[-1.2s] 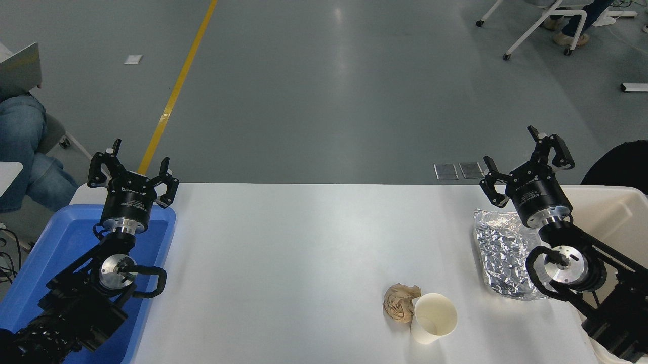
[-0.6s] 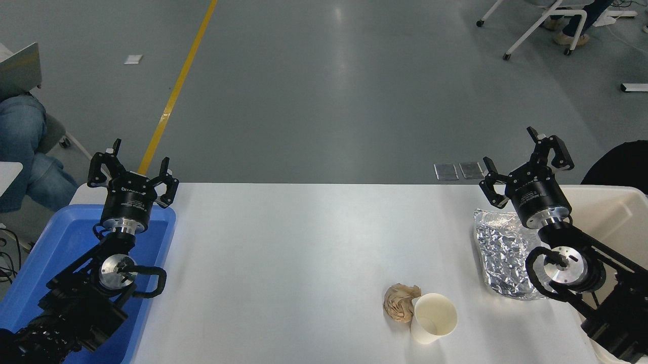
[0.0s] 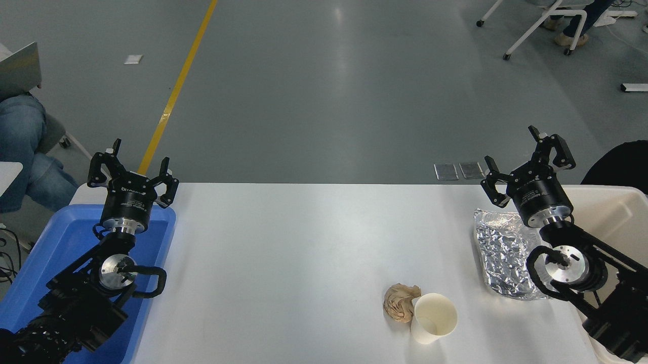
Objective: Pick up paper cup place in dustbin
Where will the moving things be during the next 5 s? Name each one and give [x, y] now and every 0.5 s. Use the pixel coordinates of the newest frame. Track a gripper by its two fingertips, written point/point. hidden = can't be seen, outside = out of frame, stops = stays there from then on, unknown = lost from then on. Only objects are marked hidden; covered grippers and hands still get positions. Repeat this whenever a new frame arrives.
white paper cup: [433, 317] [433, 317] [433, 317] [433, 317] [433, 317] [433, 317] [433, 317] [433, 317] [433, 317] [439, 308] [446, 266]
robot's right gripper: [527, 128]/[487, 156] [525, 134]/[487, 163] [499, 124]/[476, 159] [466, 121]/[480, 156] [442, 115]/[480, 137] [430, 200]/[479, 205] [439, 263]/[489, 266] [442, 306]/[489, 307] [438, 319]/[474, 321] [456, 316]/[456, 316] [467, 273]/[467, 273]

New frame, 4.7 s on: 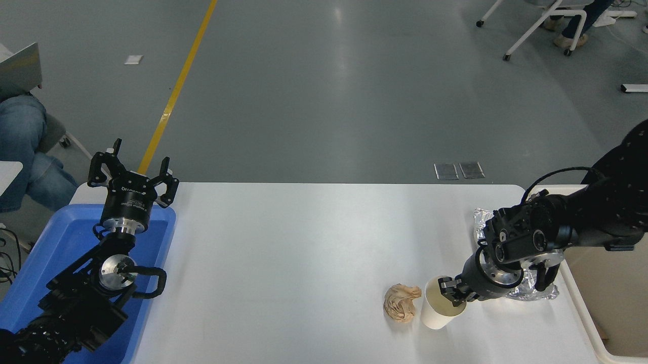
white paper cup: [442, 302] [448, 242] [430, 186] [443, 144] [521, 128] [599, 160] hidden hidden hidden hidden hidden
robot's right gripper: [457, 304]/[457, 304] [465, 245]/[465, 245] [446, 190]/[446, 190] [455, 156]/[455, 156] [530, 118]/[530, 118] [612, 166]/[612, 166] outside outside [634, 177]/[641, 217] [491, 100]/[517, 130] [418, 126]/[459, 145]

